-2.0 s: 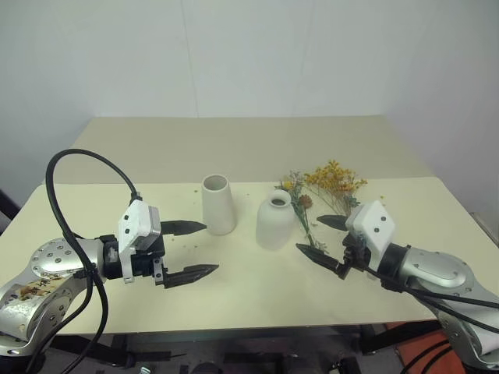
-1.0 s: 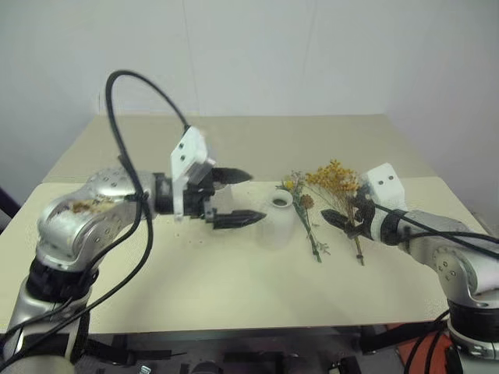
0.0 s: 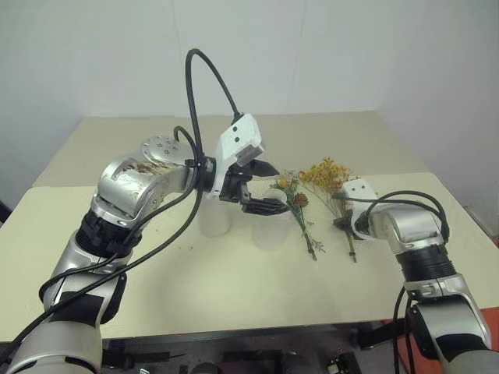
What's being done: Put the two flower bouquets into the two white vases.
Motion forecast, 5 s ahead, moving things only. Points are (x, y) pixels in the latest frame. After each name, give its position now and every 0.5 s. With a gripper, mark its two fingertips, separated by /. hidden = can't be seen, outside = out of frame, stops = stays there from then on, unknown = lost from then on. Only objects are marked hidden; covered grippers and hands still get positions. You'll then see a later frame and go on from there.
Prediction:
yellow flower bouquet: (334, 198) (339, 172) (287, 81) (215, 58) (203, 56) (176, 68) (160, 75) (173, 78) (176, 122) (193, 149) (193, 149)
left gripper: (280, 173)/(290, 208) (250, 178)/(264, 208) (191, 175)/(210, 201) (177, 174)/(198, 199) (169, 174)/(192, 199) (165, 173)/(189, 198) (162, 171)/(187, 196) (162, 171)/(187, 195) (162, 171)/(187, 195) (163, 171)/(188, 195) (176, 191)/(194, 221)
right gripper: (334, 222)/(349, 216) (335, 198)/(345, 196) (285, 132)/(293, 131) (220, 114)/(228, 114) (206, 111)/(214, 111) (188, 122)/(196, 122) (178, 132)/(186, 132) (189, 136)/(196, 136) (176, 141)/(203, 132) (179, 165)/(216, 156) (225, 178)/(252, 161)

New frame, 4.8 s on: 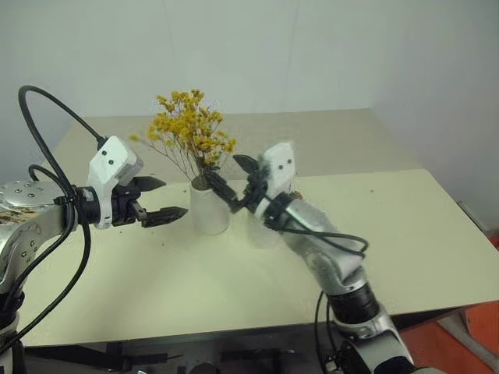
green bouquet with pine cone: (294, 207) (294, 207) (296, 208) (297, 209) (297, 209) (288, 208) (335, 132) (306, 82) (285, 81) (271, 90) (264, 131)
left gripper: (167, 183)/(189, 210) (189, 202)/(202, 236) (232, 200)/(244, 233) (250, 194)/(264, 226) (253, 186)/(267, 217) (253, 186)/(267, 218) (252, 187)/(266, 218) (250, 189)/(264, 220) (248, 190)/(262, 221) stops
right gripper: (203, 171)/(233, 156) (257, 188)/(280, 168) (289, 191)/(316, 174) (297, 209)/(322, 195) (288, 238)/(309, 226) (293, 234)/(302, 226) (322, 173)/(330, 169) (295, 138)/(302, 137) (279, 144)/(286, 144) (269, 159)/(276, 158) (258, 169)/(281, 161)

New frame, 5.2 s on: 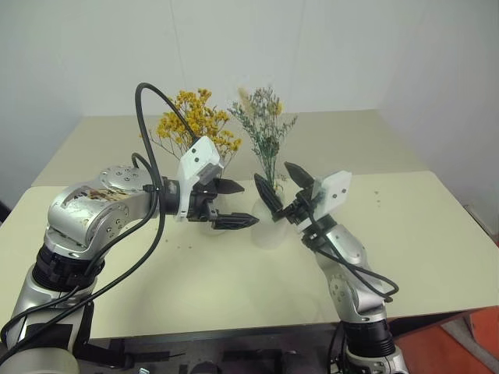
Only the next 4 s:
green bouquet with pine cone: (266, 146) (266, 146) (266, 146) (263, 145) (257, 140) (280, 113) (281, 111) (286, 132) (284, 148)
right gripper: (255, 173)/(285, 162) (252, 164)/(280, 157) (253, 163)/(281, 155) (253, 167)/(275, 160) (257, 162)/(265, 159) (271, 147)/(280, 147) (273, 151)/(281, 151) (268, 163)/(282, 163) (259, 172)/(287, 166)

